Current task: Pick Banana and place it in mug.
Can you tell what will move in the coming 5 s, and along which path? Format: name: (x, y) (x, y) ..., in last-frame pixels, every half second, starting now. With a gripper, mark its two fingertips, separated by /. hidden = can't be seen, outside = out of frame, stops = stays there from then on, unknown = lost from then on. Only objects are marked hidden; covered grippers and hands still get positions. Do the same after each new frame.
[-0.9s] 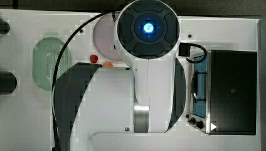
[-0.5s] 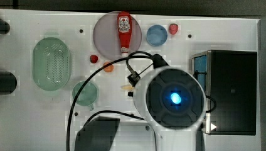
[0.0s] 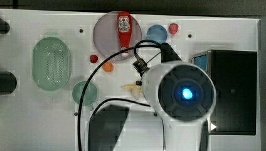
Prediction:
peeled yellow banana: (133, 89) (133, 89) hidden hidden hidden hidden hidden hidden hidden (87, 93) (86, 93)
gripper: (160, 92)/(142, 70) (153, 87)/(135, 76) (151, 88)/(133, 84) (145, 91)/(129, 89) (142, 93)/(133, 91) (147, 83)/(139, 82) (143, 72)/(132, 71) (119, 82)/(106, 80) (76, 93)/(64, 90) (80, 98)/(71, 95) (88, 101)/(75, 96)

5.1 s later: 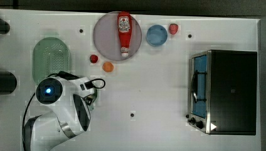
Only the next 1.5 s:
gripper: (87, 98)/(71, 92) (88, 89)/(69, 80) (122, 83)/(101, 65) (172, 93)/(153, 65)

